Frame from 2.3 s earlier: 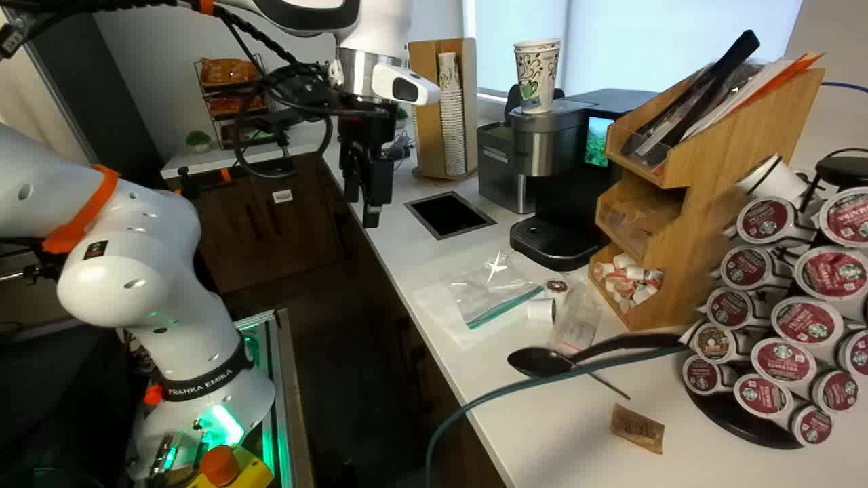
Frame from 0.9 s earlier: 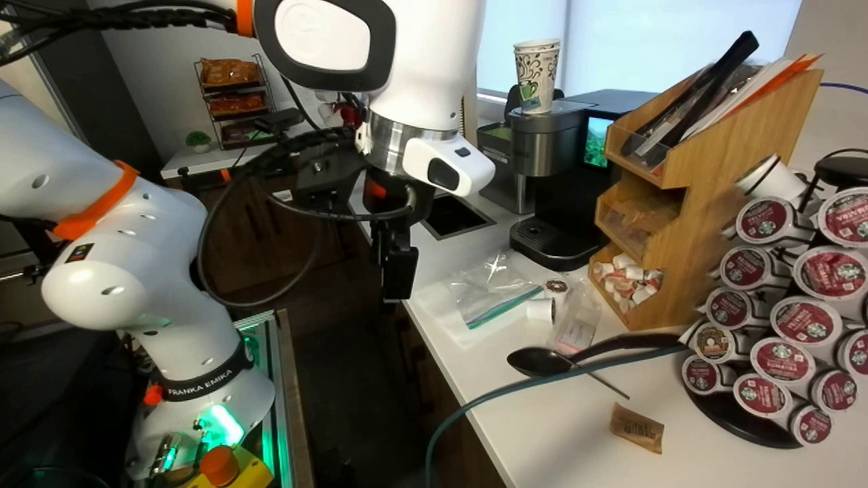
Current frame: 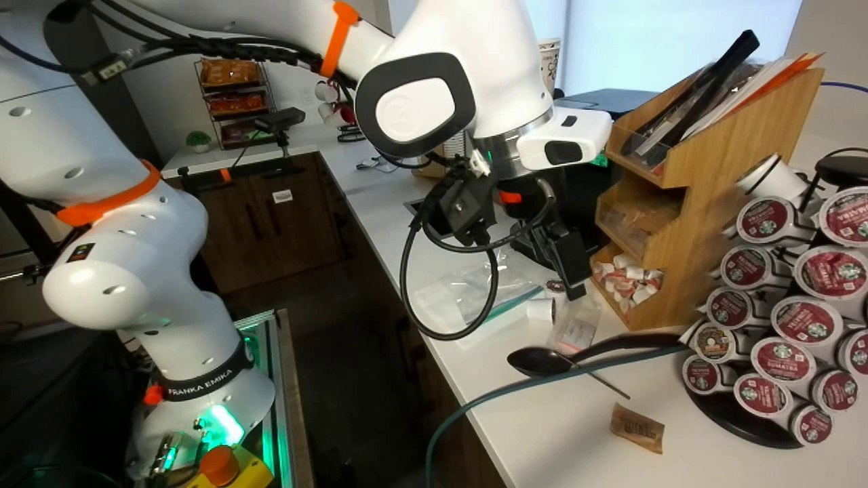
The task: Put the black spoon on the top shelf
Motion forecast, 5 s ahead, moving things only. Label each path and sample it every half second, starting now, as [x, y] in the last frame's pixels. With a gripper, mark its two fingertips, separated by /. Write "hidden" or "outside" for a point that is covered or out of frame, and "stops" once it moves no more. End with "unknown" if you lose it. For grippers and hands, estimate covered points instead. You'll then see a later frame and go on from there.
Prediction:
gripper: [576, 297]/[545, 262] [583, 304]/[554, 272] [594, 320]/[573, 285] [596, 337]/[572, 302] [598, 357]/[571, 320] [592, 353]/[567, 316] [601, 356]/[578, 318] [608, 355]/[584, 316] [608, 361]/[585, 322] [603, 362]/[586, 333] [601, 353]/[597, 345]

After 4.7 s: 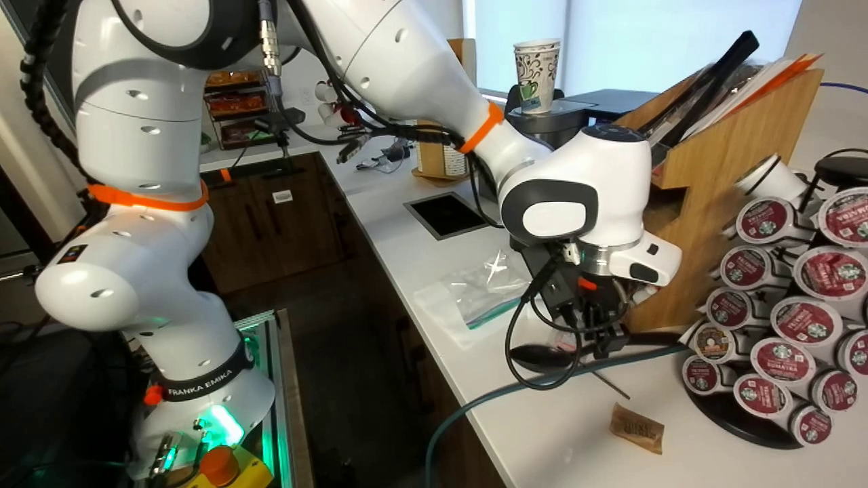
black spoon: [597, 348] [603, 332] [617, 303] [634, 267] [649, 222] [656, 152] [664, 81] [672, 62] [690, 50] [720, 59] [729, 62]
white coffee pod: [773, 182] [773, 180] [773, 178] [774, 177] [756, 192] [686, 250] [615, 308] [606, 316] stops
gripper: [601, 359]/[590, 341] [609, 346]/[604, 338] [606, 317]/[601, 310] [638, 279]/[631, 273] [668, 229]/[660, 224] [643, 128]/[634, 127] [680, 59]/[670, 59] [695, 57]/[685, 57] [725, 2]/[714, 3] outside [765, 22]/[754, 22]

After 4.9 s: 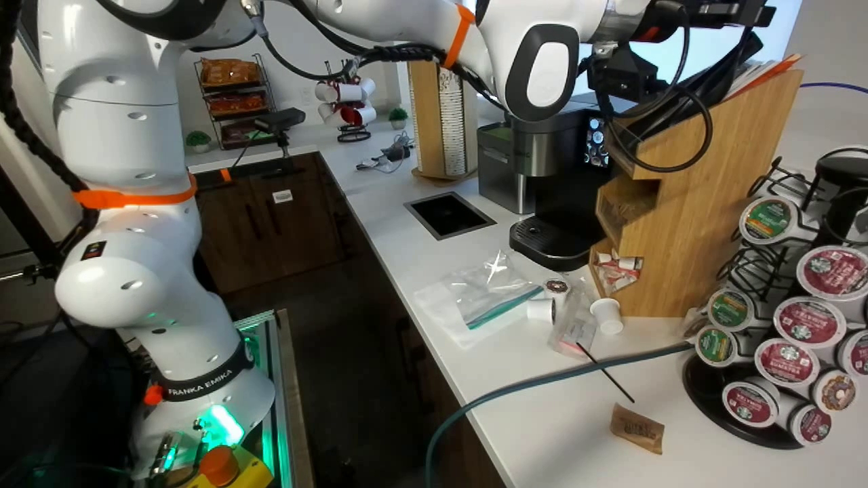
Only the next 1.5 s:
black spoon: [728, 62] [733, 63] [770, 73] [770, 73]
gripper: [768, 17]/[757, 18] [760, 40]/[747, 40] [756, 29]/[713, 29] [768, 32]/[713, 33]

